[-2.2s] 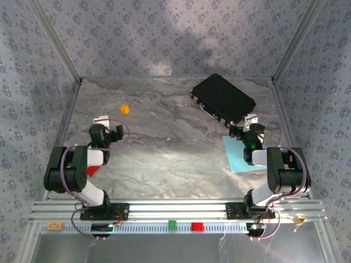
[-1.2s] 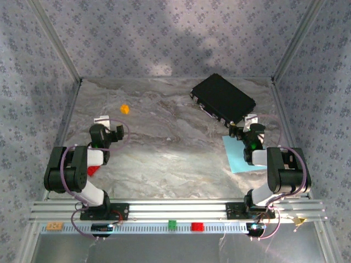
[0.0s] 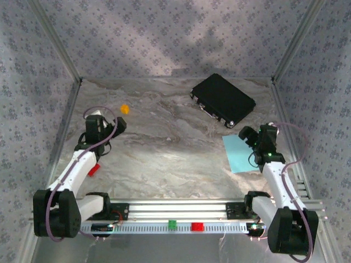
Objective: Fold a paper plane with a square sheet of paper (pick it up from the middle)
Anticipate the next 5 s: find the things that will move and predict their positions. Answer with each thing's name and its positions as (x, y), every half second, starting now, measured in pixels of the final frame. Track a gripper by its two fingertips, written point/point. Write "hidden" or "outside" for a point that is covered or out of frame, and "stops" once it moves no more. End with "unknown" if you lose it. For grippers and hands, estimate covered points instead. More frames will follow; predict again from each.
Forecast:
light blue square paper: (248, 152) (238, 154) (228, 157) (219, 159) (217, 159) (212, 159) (196, 157) (183, 154) (179, 154) (175, 154) (173, 153)
robot's left gripper: (106, 132)/(121, 122) (120, 133)/(136, 126) (119, 132)/(135, 125) (117, 132)/(133, 126) (138, 137)/(154, 134) (146, 137)/(163, 134) (134, 135)/(150, 130) (136, 136)/(152, 131) (135, 132)/(152, 127) (132, 134)/(148, 128) (152, 140)/(166, 136)
robot's right gripper: (246, 131)/(260, 143) (236, 142)/(248, 154) (227, 146)/(238, 158) (205, 151)/(216, 161) (206, 143)/(219, 152) (207, 152)/(219, 160) (187, 149)/(199, 158) (179, 142)/(191, 151) (178, 145)/(190, 153) (170, 143)/(181, 152) (192, 134)/(204, 145)

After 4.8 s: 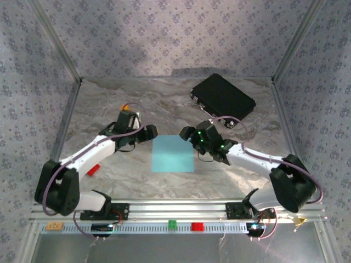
robot's left gripper: (142, 137)/(155, 133) (162, 144)/(177, 141) (166, 149)/(182, 148) (166, 150)/(182, 149) (165, 151)/(182, 151) (164, 150)/(181, 151) (163, 151)/(181, 151) (163, 152)/(181, 152) (163, 152)/(181, 152) (168, 151)/(178, 152) (178, 145)/(185, 145)
robot's right gripper: (183, 133)/(194, 143) (194, 137)/(208, 146) (198, 137)/(211, 146) (199, 138)/(213, 148) (200, 139)/(213, 149) (201, 141)/(214, 151) (201, 141)/(214, 151) (202, 142)/(215, 152) (202, 142)/(216, 153) (202, 140)/(216, 151) (214, 134)/(227, 146)

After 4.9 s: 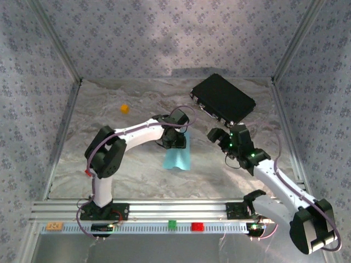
light blue square paper: (178, 151) (183, 148) (189, 145) (188, 148) (185, 149) stops
robot's left gripper: (175, 147)/(182, 147) (187, 138)/(192, 135) (184, 143)/(189, 140) (180, 148)/(186, 145) (175, 147)/(184, 145) (174, 146)/(182, 144) (173, 149)/(181, 147) (173, 149)/(181, 147) (173, 148)/(184, 145) (164, 142)/(181, 139) (166, 142)/(180, 137)
robot's right gripper: (211, 134)/(224, 146) (218, 131)/(231, 140) (208, 138)/(219, 146) (208, 138)/(218, 146) (206, 141)/(216, 148) (201, 142)/(211, 148) (196, 145)/(202, 148) (190, 148)/(193, 149) (190, 153)/(190, 153) stops

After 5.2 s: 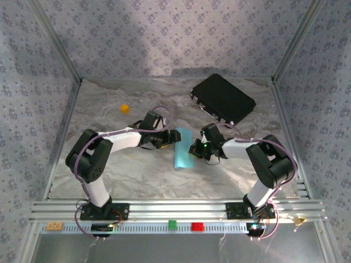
robot's left gripper: (169, 144)/(180, 140) (176, 145)/(183, 143) (173, 146)/(181, 144) (175, 147)/(179, 146) (172, 146)/(178, 145) (172, 148)/(178, 145) stops
robot's right gripper: (190, 152)/(190, 152) (190, 152)/(190, 152) (190, 152)/(190, 152) (190, 152)/(190, 152) (190, 152)/(190, 152) (190, 152)/(190, 152) (189, 152)/(190, 152) (199, 143)/(200, 144) (201, 146)/(202, 148) stops

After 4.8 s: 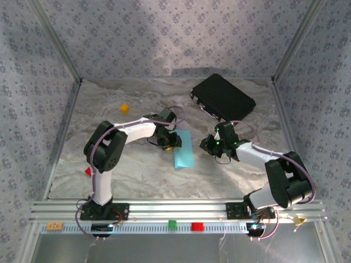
robot's left gripper: (173, 149)/(179, 147) (173, 149)/(179, 148) (173, 149)/(179, 148) (173, 149)/(179, 148) (173, 149)/(179, 148) (173, 149)/(180, 148) (173, 149)/(179, 148) (173, 149)/(179, 148) (173, 149)/(179, 148) (173, 149)/(180, 148) (175, 133)/(181, 131)
robot's right gripper: (201, 146)/(202, 147) (201, 146)/(202, 147) (201, 146)/(202, 147) (199, 148)/(201, 149) (199, 148)/(200, 149) (198, 148)/(199, 149) (197, 148)/(198, 149) (190, 149)/(190, 149) (186, 147)/(186, 147) (187, 150)/(187, 150) (187, 149)/(187, 150)

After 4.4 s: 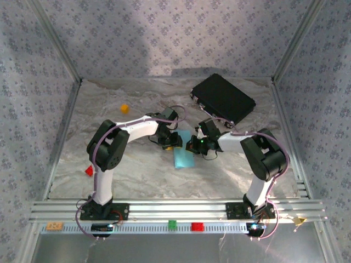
robot's left gripper: (173, 149)/(179, 148) (171, 137)/(179, 134) (182, 140)/(182, 140) (177, 146)/(177, 146) (178, 139)/(178, 139) (177, 141)/(177, 141) (178, 136)/(178, 136) (176, 135)/(176, 135) (173, 131)/(173, 131) (176, 132)/(176, 132) (179, 152)/(179, 152)

